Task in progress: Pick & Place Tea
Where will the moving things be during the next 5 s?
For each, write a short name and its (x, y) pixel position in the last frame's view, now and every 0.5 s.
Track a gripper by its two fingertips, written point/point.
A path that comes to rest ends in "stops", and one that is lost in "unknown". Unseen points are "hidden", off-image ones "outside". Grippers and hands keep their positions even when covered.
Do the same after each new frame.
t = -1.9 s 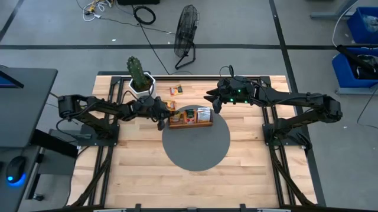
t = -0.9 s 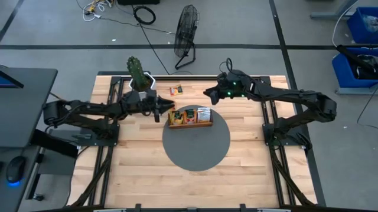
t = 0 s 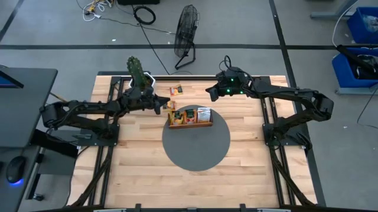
robot's left gripper: (170, 99)/(170, 99) (168, 103)/(168, 103) (170, 102)/(170, 102) (176, 96)/(176, 96) (184, 93)/(184, 93) (180, 94)/(180, 94) (177, 98)/(177, 99) (176, 96)/(176, 100) (173, 98)/(172, 103) stops
robot's right gripper: (206, 90)/(206, 90) (207, 89)/(207, 89) (209, 87)/(209, 87) (212, 89)/(212, 89) (218, 93)/(218, 93) (222, 98)/(222, 98) (222, 98)/(222, 98) (219, 100)/(219, 100) stops

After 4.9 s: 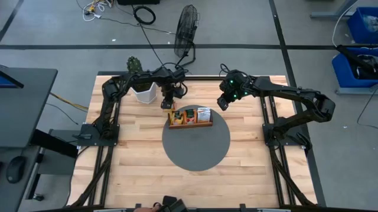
yellow tea packet: (169, 106) (171, 102) (174, 99) (176, 95) (190, 76) (204, 58) (211, 48) (210, 40) (215, 43) (217, 56) (217, 71)
robot's left gripper: (171, 100)/(170, 105) (172, 101)/(171, 106) (171, 103)/(171, 104) (176, 93)/(176, 93) (189, 76)/(189, 76) (201, 51)/(201, 51) (207, 45)/(207, 45) (206, 35)/(206, 35) (212, 40)/(212, 40) (211, 41)/(212, 42) (201, 53)/(203, 57)
robot's right gripper: (217, 100)/(217, 100) (217, 100)/(217, 100) (217, 99)/(217, 99) (216, 99)/(216, 98) (214, 87)/(214, 87) (209, 78)/(209, 78) (207, 70)/(209, 67) (211, 57)/(216, 51) (214, 53)/(218, 49) (214, 54)/(214, 54) (221, 72)/(221, 72)

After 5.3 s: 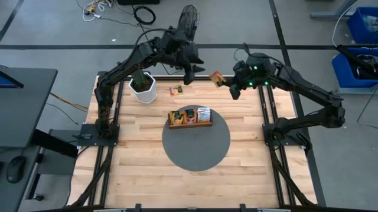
yellow tea packet: (217, 79) (212, 92) (211, 96) (213, 86) (216, 73) (219, 60) (223, 56) (224, 59) (226, 63) (224, 64) (222, 78)
robot's left gripper: (203, 64)/(204, 71) (206, 79)/(207, 88) (208, 90)/(208, 96) (207, 92)/(207, 92) (207, 70)/(207, 70) (210, 58)/(210, 58) (216, 54)/(216, 54) (216, 57)/(216, 57) (218, 61)/(218, 61) (216, 60)/(216, 61) (211, 57)/(211, 59)
robot's right gripper: (223, 83)/(223, 83) (218, 96)/(218, 96) (218, 98)/(218, 98) (218, 98)/(218, 98) (216, 89)/(217, 86) (214, 83)/(216, 80) (223, 74)/(225, 72) (228, 69)/(230, 66) (230, 67)/(231, 65) (230, 68)/(230, 68) (230, 80)/(230, 80)

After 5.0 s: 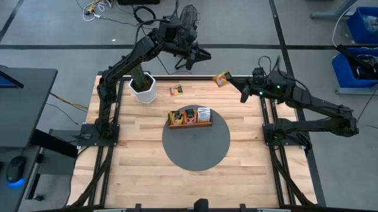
yellow tea packet: (222, 78) (217, 85) (213, 89) (211, 88) (209, 87) (206, 81) (202, 64) (207, 71) (196, 89) (183, 106) (178, 114)
robot's left gripper: (211, 57)/(211, 59) (212, 75)/(212, 78) (209, 78)/(208, 84) (208, 79)/(207, 87) (207, 82)/(207, 83) (205, 75)/(205, 75) (199, 61)/(199, 61) (201, 61)/(201, 61) (190, 83)/(190, 83) (180, 103)/(180, 103) (174, 112)/(174, 112)
robot's right gripper: (230, 80)/(230, 80) (224, 86)/(224, 86) (218, 90)/(218, 90) (214, 86)/(214, 86) (214, 86)/(214, 86) (214, 86)/(215, 83) (217, 83)/(219, 77) (217, 79)/(220, 73) (219, 78)/(221, 72) (219, 74)/(222, 69) (216, 75)/(219, 71)

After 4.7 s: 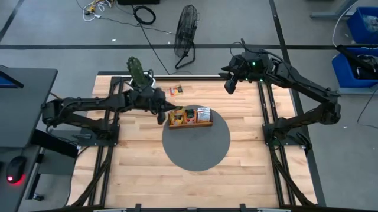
robot's left gripper: (176, 107)/(176, 107) (174, 112)/(174, 112) (175, 115)/(175, 115) (175, 114)/(175, 114) (174, 114)/(175, 116) (176, 113)/(178, 117) (176, 104)/(177, 108) (167, 96)/(168, 100) (161, 92)/(161, 95) (152, 86)/(152, 89) (152, 86)/(152, 89)
robot's right gripper: (219, 74)/(221, 69) (214, 77)/(217, 72) (213, 77)/(216, 72) (213, 76)/(216, 72) (213, 76)/(216, 72) (213, 76)/(216, 72) (202, 83)/(204, 78) (191, 82)/(194, 78) (187, 87)/(189, 85) (187, 81)/(187, 81) (183, 82)/(183, 82)

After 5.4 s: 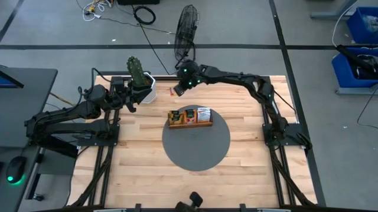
robot's left gripper: (152, 86)/(152, 89) (153, 87)/(153, 90) (157, 98)/(159, 100) (162, 101)/(162, 101) (167, 102)/(167, 102) (181, 98)/(181, 98) (178, 90)/(178, 90) (177, 91)/(177, 91) (179, 91)/(179, 91) (174, 90)/(174, 90) (174, 94)/(174, 94)
robot's right gripper: (178, 88)/(178, 88) (182, 93)/(182, 93) (186, 96)/(186, 96) (186, 90)/(186, 90) (204, 85)/(204, 85) (224, 84)/(224, 84) (229, 91)/(229, 91) stops

